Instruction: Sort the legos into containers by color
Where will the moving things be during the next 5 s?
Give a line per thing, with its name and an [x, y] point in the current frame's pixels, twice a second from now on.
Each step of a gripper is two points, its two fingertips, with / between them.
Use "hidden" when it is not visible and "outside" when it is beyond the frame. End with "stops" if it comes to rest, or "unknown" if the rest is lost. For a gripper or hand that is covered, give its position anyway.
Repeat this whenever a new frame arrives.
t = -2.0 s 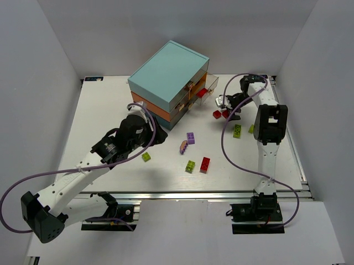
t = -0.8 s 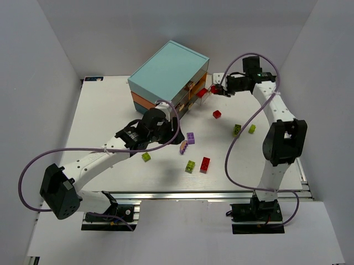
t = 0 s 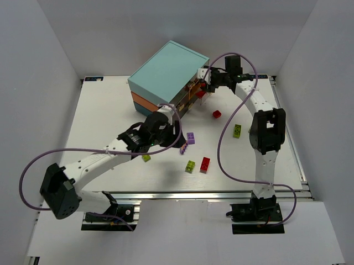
small red lego brick: [217, 114] [217, 114] [217, 114] [217, 114] [217, 114] [217, 114] [217, 114] [217, 114] [217, 114] [217, 114] [215, 101]
long red lego brick: [205, 164] [205, 164] [205, 164] [203, 162] hidden hidden [205, 90] hidden [205, 89] stops
robot's left gripper: [173, 139]/[185, 141] [199, 146]/[209, 150] [202, 157]/[213, 162] [201, 161]/[207, 163] [205, 113]/[211, 116] [199, 85]/[205, 88] [200, 76]/[206, 78] [199, 82]/[211, 86] [190, 80]/[203, 83] [156, 123]/[170, 123] [151, 134]/[164, 132]
robot's right gripper: [200, 87]/[201, 74] [223, 76]/[229, 70] [225, 108]/[237, 99] [230, 105]/[242, 97] [239, 110]/[239, 110] [237, 117]/[237, 117] [236, 121]/[236, 121] [228, 124]/[236, 119] [213, 110]/[222, 105] [214, 117]/[221, 113] [215, 115]/[220, 112]

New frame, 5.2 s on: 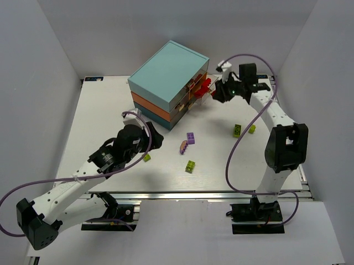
small red lego brick: [215, 94] [205, 85] [205, 87] [205, 87] [204, 87] hidden hidden hidden hidden hidden hidden
small clear drawer: [205, 89] [205, 89] [205, 89] [205, 89] [201, 87] [195, 86] stops
small clear drawer: [178, 106] [178, 106] [178, 106] [178, 106] [178, 106] [178, 106] [178, 106] [178, 106] [176, 106] [176, 106] [184, 111]
robot's left gripper: [149, 139]/[162, 136] [146, 140]/[159, 137] [147, 141]/[160, 138] [144, 141]/[156, 137] [142, 144]/[154, 139] [142, 144]/[155, 139] [142, 147]/[156, 140] [142, 148]/[155, 141] [140, 148]/[154, 142] [140, 149]/[154, 142] [140, 153]/[153, 146]
robot's right gripper: [213, 98]/[217, 95] [201, 88]/[206, 84] [208, 81]/[208, 81] [218, 92]/[218, 92] [209, 88]/[209, 88] [201, 82]/[202, 82] [199, 100]/[204, 98] [184, 115]/[190, 111] [176, 108]/[183, 104] [178, 109]/[182, 106] [188, 116]/[193, 112]

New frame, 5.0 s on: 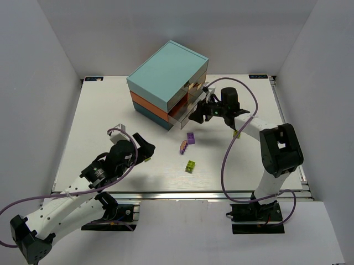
curved purple and orange lego piece: [184, 147] [184, 147] [184, 147] [185, 147] [186, 148] hidden [180, 113] stops
purple lego brick: [191, 138] [191, 138] [191, 138] [191, 138] [191, 138] [191, 138] [191, 138] [191, 138] hidden [194, 134] [182, 114]
robot's left gripper: [140, 153]/[153, 146] [141, 156]/[153, 150] [169, 146]/[179, 147] [180, 145]/[191, 149] [185, 146]/[188, 147] [188, 110]/[192, 111] [176, 104]/[185, 106] [171, 100]/[185, 102] [140, 120]/[155, 117] [134, 130]/[149, 126] [132, 137]/[146, 132]
robot's right gripper: [188, 117]/[194, 112] [197, 130]/[200, 122] [201, 137]/[203, 132] [204, 140]/[207, 134] [205, 140]/[208, 135] [206, 141]/[210, 135] [202, 145]/[206, 137] [193, 143]/[201, 136] [186, 139]/[195, 135] [195, 140]/[200, 137] [176, 115]/[180, 110]

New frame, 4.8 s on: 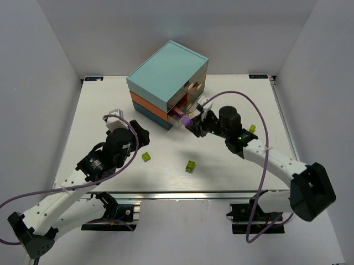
purple lego brick: [188, 121] [174, 105] [178, 108] [181, 109] [182, 109] [180, 108] hidden hidden hidden hidden hidden
small clear drawer: [183, 111] [183, 111] [182, 111] [181, 111] [181, 111] [179, 109] [177, 107] stops
robot's left gripper: [133, 136]/[147, 131] [130, 142]/[144, 137] [131, 144]/[144, 138] [134, 147]/[147, 142] [138, 151]/[145, 148] [136, 152]/[146, 147] [136, 154]/[147, 148] [135, 155]/[147, 150] [136, 155]/[149, 149] stops
robot's right gripper: [186, 125]/[190, 120] [172, 109]/[176, 105] [173, 109]/[177, 105] [178, 108]/[182, 105] [195, 112]/[195, 112] [194, 119]/[194, 119] [184, 110]/[184, 110] [179, 108]/[179, 108] [189, 113]/[194, 111] [186, 112]/[193, 112] [185, 106]/[191, 108]

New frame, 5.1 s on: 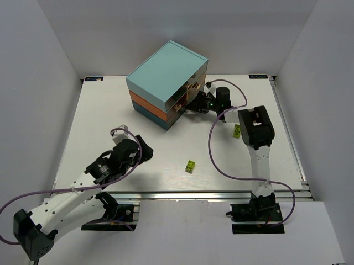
small lime green lego brick: hidden hidden hidden hidden hidden [148, 157] hidden hidden hidden [179, 128] [179, 128]
wide clear drawer: [183, 105] [183, 105] [190, 110] [193, 112] stops
robot's left gripper: [138, 155]/[151, 149] [138, 155]/[152, 149] [140, 156]/[155, 149] [139, 159]/[155, 152] [139, 158]/[153, 152] [143, 155]/[149, 153] [163, 139]/[169, 139] [190, 116]/[195, 118] [181, 113]/[191, 117] [181, 112]/[184, 112] [160, 140]/[170, 140]
robot's right gripper: [186, 107]/[191, 108] [185, 107]/[188, 107] [196, 114]/[199, 114] [200, 121]/[207, 119] [215, 118]/[221, 112] [216, 119]/[228, 107] [227, 111]/[227, 111] [227, 114]/[236, 109] [227, 119]/[241, 112] [232, 123]/[244, 121] [233, 132]/[242, 132]

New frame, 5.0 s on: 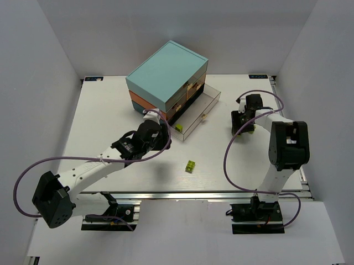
long lime green lego brick: [237, 131] [220, 118] [197, 115] [186, 115] [186, 115] [186, 115] [186, 115] hidden hidden [187, 115] [187, 115]
lime green lego brick: [190, 166] [190, 166] [190, 166] [190, 166] [190, 166] [190, 166] hidden hidden [178, 123] stops
small lime green lego brick: [252, 129] [252, 129] hidden [252, 129] [252, 129] [252, 129] [252, 129] [252, 129] [251, 128] [249, 125] [220, 105]
robot's left gripper: [160, 140]/[170, 140] [164, 146]/[176, 146] [167, 149]/[180, 151] [179, 151]/[192, 155] [190, 161]/[202, 167] [189, 163]/[194, 166] [193, 117]/[200, 119] [178, 110]/[190, 115] [186, 110]/[190, 112] [163, 141]/[170, 142] [152, 156]/[162, 155]
robot's right gripper: [233, 132]/[242, 132] [217, 119]/[221, 117] [189, 99]/[194, 96] [192, 104]/[197, 101] [220, 111]/[229, 109] [229, 113]/[234, 112] [234, 123]/[239, 122] [235, 125]/[246, 123] [245, 129]/[257, 129] [250, 128]/[254, 128] [217, 107]/[219, 105]

